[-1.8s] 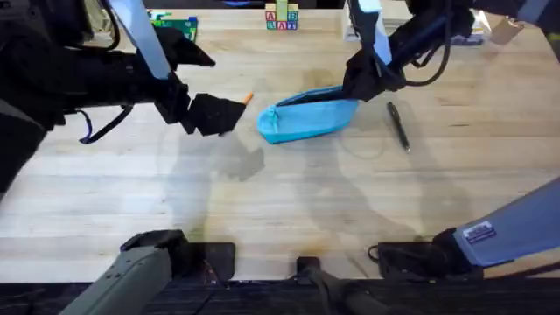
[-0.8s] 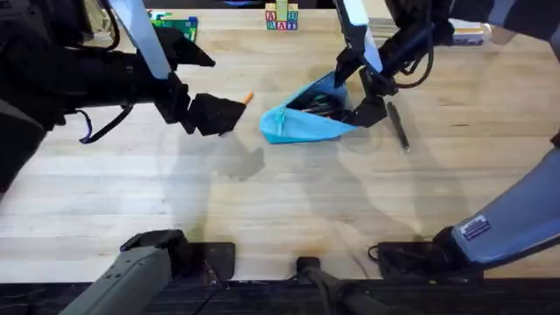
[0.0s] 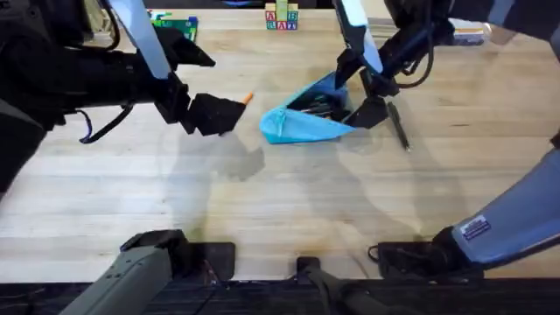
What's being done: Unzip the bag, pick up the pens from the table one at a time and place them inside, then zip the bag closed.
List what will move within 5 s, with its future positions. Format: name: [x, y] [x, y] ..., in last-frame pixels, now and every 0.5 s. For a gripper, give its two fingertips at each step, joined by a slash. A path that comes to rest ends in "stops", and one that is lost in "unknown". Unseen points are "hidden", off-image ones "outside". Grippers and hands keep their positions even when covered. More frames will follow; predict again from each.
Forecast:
robot's right gripper: [344, 123]/[336, 90] [358, 127]/[347, 91] [379, 128]/[367, 86] [386, 141]/[373, 95] [378, 152]/[365, 107] [388, 113]/[426, 90] [397, 103]/[447, 92] [409, 101]/[456, 101] [397, 114]/[438, 112] [388, 120]/[426, 117] [380, 129]/[416, 127]

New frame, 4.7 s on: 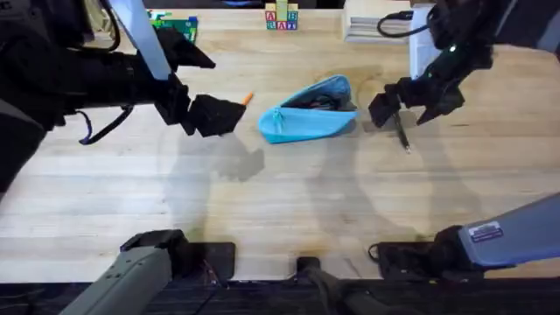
black pen: [398, 126] [398, 126] [398, 126] [398, 126] [394, 123] [402, 103] [411, 84] [423, 46] [388, 38] [369, 45] [349, 54]
robot's right gripper: [381, 123]/[419, 120] [379, 129]/[416, 126] [379, 128]/[416, 127] [378, 130]/[415, 128] [395, 128]/[399, 128] [397, 128]/[397, 128] [409, 97]/[409, 97] [442, 40]/[443, 40] [390, 45]/[390, 45] [367, 51]/[367, 51] [353, 59]/[353, 59]

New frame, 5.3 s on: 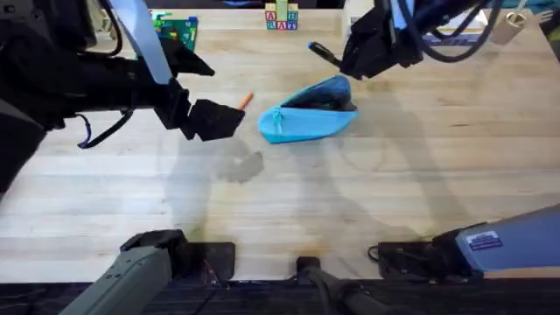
black pen: [338, 61] [333, 72] [328, 84] [322, 99] [320, 106] [319, 108] hidden hidden hidden hidden hidden
robot's left gripper: [214, 73]/[244, 107] [214, 73]/[244, 107] [214, 73]/[244, 107] [215, 73]/[244, 108] [215, 74]/[244, 108] [215, 74]/[244, 108] [215, 74]/[244, 108] [215, 74]/[244, 108] [215, 74]/[244, 108] [213, 74]/[243, 108] [196, 80]/[233, 106]
robot's right gripper: [340, 68]/[340, 68] [336, 73]/[336, 73] [323, 90]/[323, 90] [325, 107]/[325, 107] [326, 113]/[323, 100] [327, 122]/[321, 92] [332, 100]/[332, 62] [347, 80]/[366, 39] [371, 62]/[403, 13] [396, 114]/[437, 69] [403, 135]/[448, 98]

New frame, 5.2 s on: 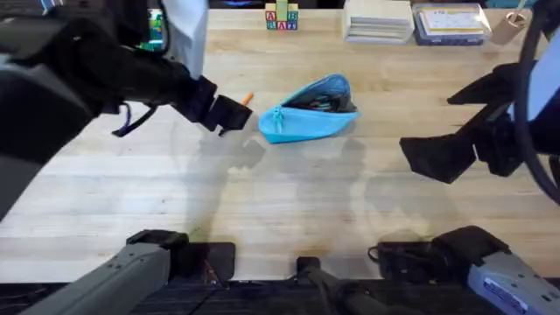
orange pen: [236, 114] [236, 114] [236, 114] [236, 114] [236, 114] [233, 112] [230, 110] [226, 95] [221, 64] [235, 36] [271, 29]
robot's left gripper: [207, 84]/[243, 109] [217, 95]/[249, 114] [225, 96]/[254, 113] [225, 101]/[253, 117] [224, 103]/[252, 119] [228, 106]/[241, 113] [233, 108]/[233, 108] [232, 104]/[232, 104] [221, 62]/[221, 62] [237, 28]/[237, 28] [273, 24]/[274, 24]

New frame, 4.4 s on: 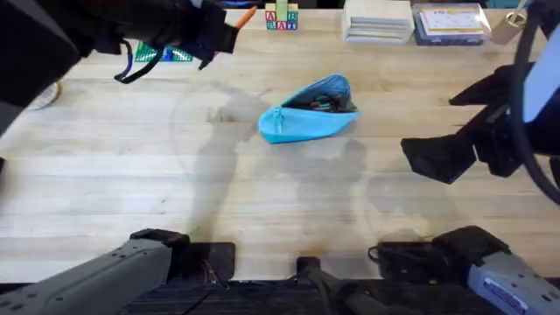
orange pen: [227, 38] [267, 26] [286, 42] [306, 58] [326, 74] [321, 90] [315, 100] [313, 108] [312, 112] hidden hidden
robot's left gripper: [229, 35]/[229, 35] [269, 24]/[269, 24] [291, 30]/[291, 30] [320, 50]/[320, 50] [327, 73]/[327, 73] [323, 90]/[323, 90] [318, 98]/[318, 98] [311, 99]/[317, 103] [303, 93]/[330, 111] [306, 76]/[335, 96] [285, 59]/[320, 82]

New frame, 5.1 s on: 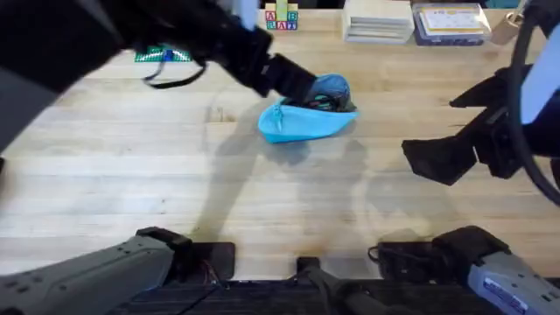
robot's left gripper: [272, 61]/[307, 84] [234, 85]/[263, 119] [227, 83]/[255, 119] [223, 79]/[252, 114] [214, 77]/[244, 111] [196, 73]/[229, 103] [191, 70]/[225, 99] stops
robot's right gripper: [405, 137]/[451, 101] [400, 143]/[443, 106] [397, 157]/[436, 120] [394, 157]/[431, 121] [386, 155]/[423, 123] [376, 135]/[415, 114] [360, 133]/[402, 115] [322, 144]/[365, 128] [298, 123]/[346, 115] [292, 117]/[342, 110] [278, 128]/[326, 117]

